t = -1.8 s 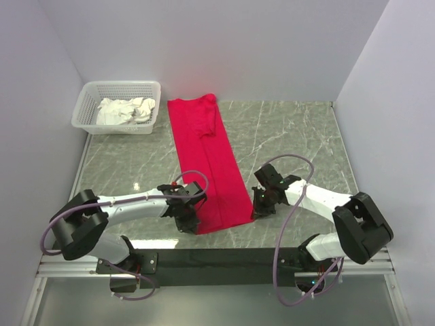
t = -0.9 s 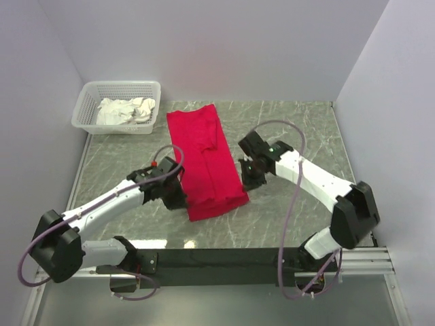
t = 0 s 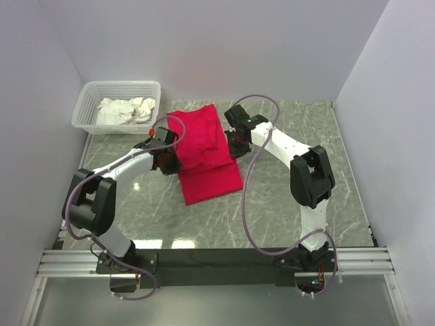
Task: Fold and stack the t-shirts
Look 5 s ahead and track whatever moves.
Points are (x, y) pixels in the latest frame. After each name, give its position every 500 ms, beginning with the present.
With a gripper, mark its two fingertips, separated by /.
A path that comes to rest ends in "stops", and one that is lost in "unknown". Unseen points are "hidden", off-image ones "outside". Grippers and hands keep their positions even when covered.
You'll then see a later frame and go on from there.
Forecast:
red t-shirt: (203, 153) (203, 153) (203, 153) (203, 153) (203, 153) (203, 154) (201, 161) (201, 161) (203, 165) (205, 168) (206, 169)
robot's left gripper: (179, 171)/(179, 171) (179, 171)/(179, 171) (176, 170)/(182, 168) (191, 182)/(202, 179) (192, 193)/(199, 191) (194, 197)/(198, 196) (179, 202)/(188, 199) (184, 203)/(184, 203) (181, 205)/(181, 205) (165, 210)/(180, 200) (170, 218)/(185, 210)
robot's right gripper: (234, 158)/(234, 158) (232, 158)/(232, 158) (231, 160)/(234, 159) (220, 159)/(224, 158) (209, 164)/(212, 164) (226, 187)/(229, 187) (219, 197)/(222, 197) (231, 194)/(231, 194) (234, 196)/(234, 196) (236, 204)/(245, 204) (241, 191)/(255, 192)

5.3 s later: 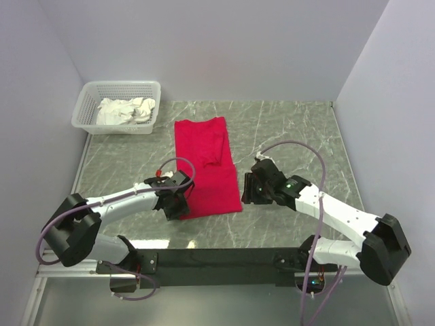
red t-shirt: (206, 169) (206, 169) (206, 169) (206, 169) (206, 170) (208, 183) (210, 187) (209, 178) stops
robot's left gripper: (178, 217)/(186, 214) (181, 217)/(185, 216) (185, 216)/(185, 216) (185, 216)/(185, 216) (185, 216)/(185, 216) (184, 227)/(184, 227) (181, 230)/(181, 230) (177, 195)/(177, 195) (175, 174)/(175, 174) (176, 166)/(176, 165) (178, 169)/(178, 169)
robot's right gripper: (242, 199)/(254, 199) (236, 206)/(246, 206) (235, 208)/(243, 208) (235, 209)/(242, 209) (237, 209)/(237, 209) (247, 222)/(247, 222) (250, 227)/(250, 227) (246, 190)/(246, 190) (241, 170)/(241, 170) (237, 161)/(237, 161) (234, 163)/(234, 163)

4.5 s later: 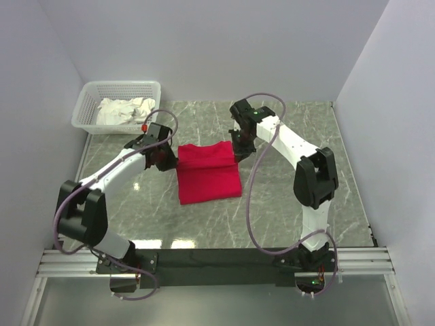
red t-shirt: (208, 173) (209, 176) (211, 188) (211, 201) (210, 197) (210, 195) (210, 194) (210, 193) (210, 192) stops
robot's left gripper: (176, 166)/(176, 165) (178, 169)/(178, 169) (184, 190)/(184, 190) (179, 190)/(179, 190) (176, 186)/(176, 186) (175, 182)/(175, 182) (178, 179)/(178, 179) (179, 175)/(179, 175) (170, 169)/(183, 163) (185, 176)/(190, 174) (184, 171)/(192, 168)
robot's right gripper: (237, 161)/(237, 161) (234, 164)/(234, 164) (239, 189)/(239, 189) (243, 193)/(243, 193) (244, 189)/(244, 189) (245, 184)/(245, 184) (243, 184)/(243, 184) (239, 178)/(239, 178) (238, 168)/(244, 168) (230, 176)/(232, 176) (230, 166)/(232, 167)

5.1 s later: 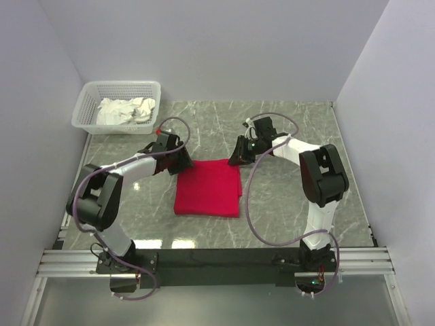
red t-shirt: (209, 188) (207, 187) (208, 185) (210, 183) (209, 181) (209, 180) (209, 180) (209, 180) (209, 180) (209, 180) (268, 155)
robot's left gripper: (184, 170)/(194, 165) (188, 164)/(194, 161) (184, 167)/(194, 163) (185, 204)/(185, 204) (192, 205)/(195, 203) (184, 187)/(187, 185) (175, 188)/(183, 182) (142, 163)/(160, 153) (130, 169)/(151, 161) (129, 168)/(149, 160) (126, 167)/(146, 159)
robot's right gripper: (228, 164)/(229, 164) (227, 163)/(229, 164) (223, 166)/(225, 167) (214, 212)/(214, 212) (233, 191)/(233, 191) (233, 162)/(234, 162) (240, 166)/(242, 166) (231, 167)/(242, 166) (228, 172)/(238, 169) (233, 172)/(233, 172) (285, 147)/(285, 147)

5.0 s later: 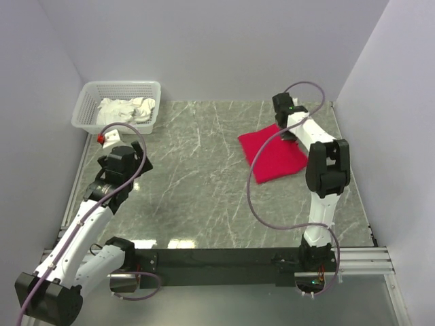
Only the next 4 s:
red t-shirt: (273, 153) (306, 140) (314, 137) (321, 134) stops
robot's left gripper: (124, 168)/(145, 159) (124, 169)/(143, 160) (125, 171)/(145, 161) (125, 169)/(145, 160) (126, 169)/(145, 160) (120, 168)/(141, 157) (89, 176)/(110, 163) (79, 193)/(95, 178) (82, 193)/(97, 178)
robot's right gripper: (294, 140)/(294, 140) (328, 131)/(328, 131) (339, 124)/(347, 125) (325, 139)/(332, 142) (308, 153)/(310, 155) (313, 143)/(323, 151) (322, 166)/(343, 178) (317, 172)/(338, 182) (314, 171)/(335, 179)

